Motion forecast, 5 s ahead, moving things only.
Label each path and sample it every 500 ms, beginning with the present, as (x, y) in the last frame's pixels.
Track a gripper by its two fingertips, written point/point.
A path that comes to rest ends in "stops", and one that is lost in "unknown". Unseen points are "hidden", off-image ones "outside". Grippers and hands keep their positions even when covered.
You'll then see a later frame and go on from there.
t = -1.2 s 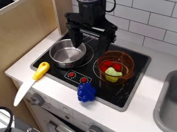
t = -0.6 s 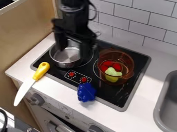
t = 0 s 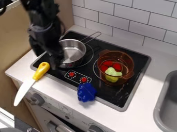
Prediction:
toy knife with yellow handle: (30, 83) (30, 83) (30, 83) (30, 83) (25, 81) (36, 71) (61, 70) (90, 92) (120, 114) (121, 119) (116, 117)
black robot gripper: (38, 56)/(54, 69) (30, 57)/(45, 71) (32, 64)/(45, 75) (35, 68)/(46, 78) (34, 66)/(44, 74) (45, 56)/(58, 62) (67, 56)/(83, 61) (90, 78)/(107, 82) (114, 100)/(131, 104) (114, 108)/(131, 112) (109, 104)/(128, 110)

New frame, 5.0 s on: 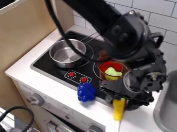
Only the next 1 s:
black robot gripper: (109, 104)/(128, 110) (99, 92)/(126, 102) (89, 75)/(117, 86)

